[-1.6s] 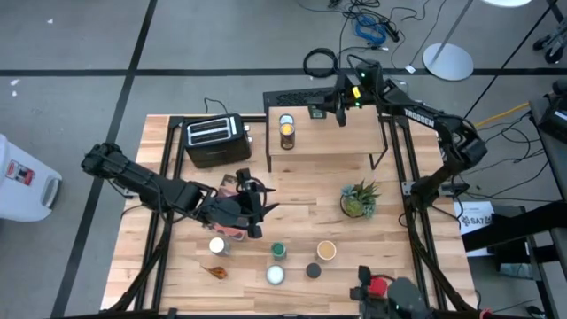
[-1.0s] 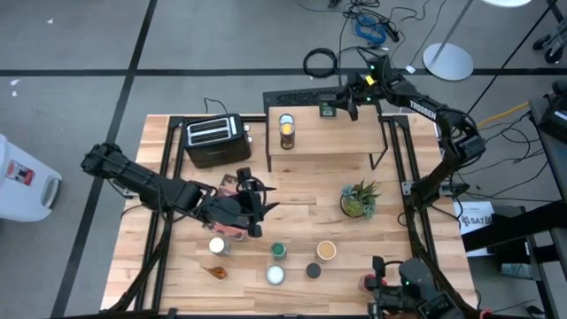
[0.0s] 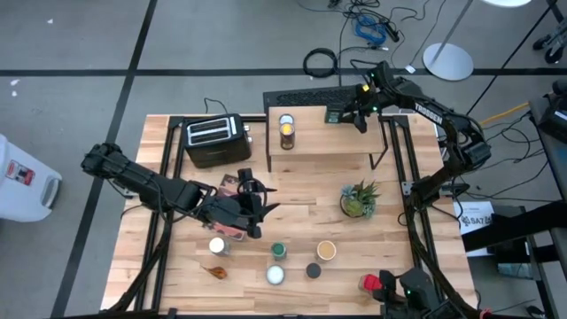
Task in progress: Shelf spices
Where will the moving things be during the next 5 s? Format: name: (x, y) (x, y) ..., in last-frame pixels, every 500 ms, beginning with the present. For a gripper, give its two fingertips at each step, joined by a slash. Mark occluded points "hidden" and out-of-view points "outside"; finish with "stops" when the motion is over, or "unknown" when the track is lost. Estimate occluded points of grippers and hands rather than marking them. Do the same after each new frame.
brown spice bottle with yellow top: (287, 136) (287, 136) (287, 136) (287, 136) (288, 135) (292, 130) (297, 125) (301, 121) (305, 117) stops
robot's left gripper: (277, 189)/(279, 203) (277, 190)/(279, 204) (277, 185)/(280, 199) (276, 148)/(281, 160) (279, 137)/(284, 147) (285, 130)/(291, 140) (289, 123)/(295, 133) (294, 120)/(299, 130) (299, 115)/(304, 125) (299, 112)/(304, 122) (295, 120)/(300, 130)
robot's right gripper: (338, 120)/(339, 113) (340, 118)/(341, 108) (341, 118)/(342, 104) (322, 133)/(320, 116) (323, 141)/(320, 125) (322, 151)/(319, 136) (325, 155)/(322, 140) (320, 160)/(317, 145) stops

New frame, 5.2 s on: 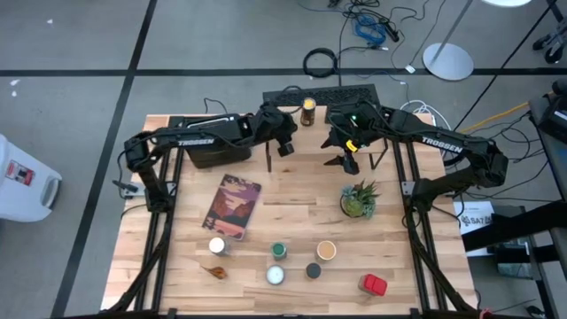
robot's left gripper: (291, 119)/(295, 129) (282, 116)/(286, 127) (279, 139)/(281, 150) (272, 173)/(271, 186) (265, 211)/(263, 224) (235, 231)/(235, 243) (215, 241)/(216, 254) (214, 238)/(216, 251) (217, 241)/(219, 254) (218, 237)/(221, 256) (218, 235)/(222, 254)
robot's right gripper: (324, 163)/(321, 148) (327, 166)/(324, 151) (329, 179)/(324, 165) (332, 200)/(324, 186) (332, 220)/(322, 206) (327, 232)/(317, 218) (323, 240)/(314, 224) (323, 245)/(314, 229) stops

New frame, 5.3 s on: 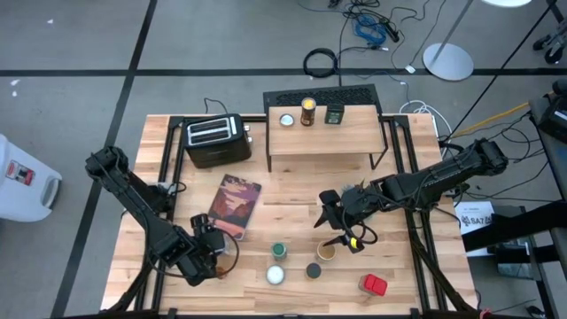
spice jar with white lid: (220, 247) (220, 247) (229, 240) (242, 229) (255, 214) (269, 211) (280, 209) (284, 208) (285, 207) stops
robot's left gripper: (219, 237)/(221, 251) (220, 237)/(222, 250) (226, 231)/(228, 244) (240, 219)/(240, 233) (254, 202)/(255, 217) (267, 199)/(267, 214) (279, 199)/(278, 214) (283, 196)/(281, 211) (284, 198)/(282, 213) stops
robot's right gripper: (323, 245)/(314, 229) (323, 245)/(314, 228) (317, 246)/(308, 229) (295, 246)/(288, 228) (286, 239)/(281, 220) (281, 225)/(279, 206) (279, 216)/(278, 197) (281, 217)/(280, 199) (280, 218)/(279, 196) (277, 215)/(277, 194) (277, 210)/(277, 196)

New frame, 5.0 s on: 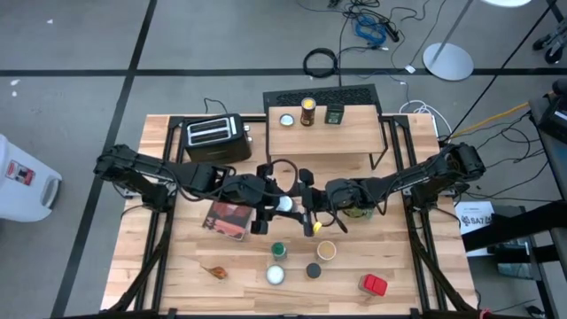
spice jar with white lid: (287, 205) (286, 204) (295, 191) (312, 167) (335, 132) (353, 104) (355, 108) (356, 112) (358, 117) stops
robot's left gripper: (288, 199)/(286, 214) (287, 196)/(285, 216) (279, 188)/(278, 208) (274, 186)/(274, 206) (287, 204)/(286, 223) (285, 215)/(282, 234) (283, 221)/(280, 240) stops
robot's right gripper: (277, 210)/(277, 196) (278, 208)/(278, 195) (280, 203)/(281, 190) (309, 164)/(312, 151) (338, 123)/(345, 112) (341, 101)/(349, 92) (345, 101)/(353, 94) (348, 107)/(355, 100) (350, 112)/(357, 106) (351, 115)/(359, 109) (349, 120)/(358, 111)

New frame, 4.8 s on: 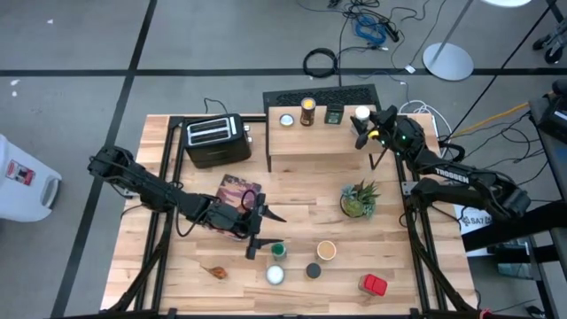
robot's right gripper: (350, 117)/(358, 110) (349, 120)/(359, 110) (359, 115)/(370, 105) (364, 124)/(373, 111) (357, 140)/(362, 129) (356, 141)/(359, 136) (357, 142)/(357, 142) (355, 137)/(355, 137) (354, 135)/(354, 135) (359, 130)/(359, 130) (359, 128)/(359, 128)

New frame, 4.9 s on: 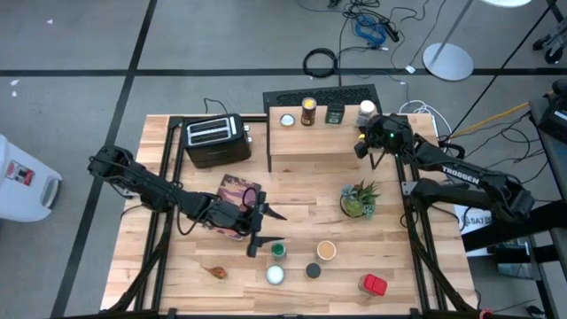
robot's left gripper: (287, 221)/(284, 239) (287, 221)/(284, 240) (287, 221)/(284, 240) (287, 221)/(284, 240) (286, 222)/(283, 240) (287, 221)/(283, 240) (286, 222)/(283, 240) (280, 231)/(274, 250) (280, 236)/(275, 255) (282, 241)/(277, 259) (283, 238)/(278, 262)
robot's right gripper: (359, 127)/(359, 127) (358, 124)/(358, 124) (358, 123)/(358, 123) (360, 121)/(360, 121) (364, 119)/(364, 119) (367, 117)/(367, 117) (363, 121)/(363, 121) (360, 139)/(360, 139) (352, 159)/(352, 159) (350, 166)/(350, 166) (350, 168)/(350, 168)

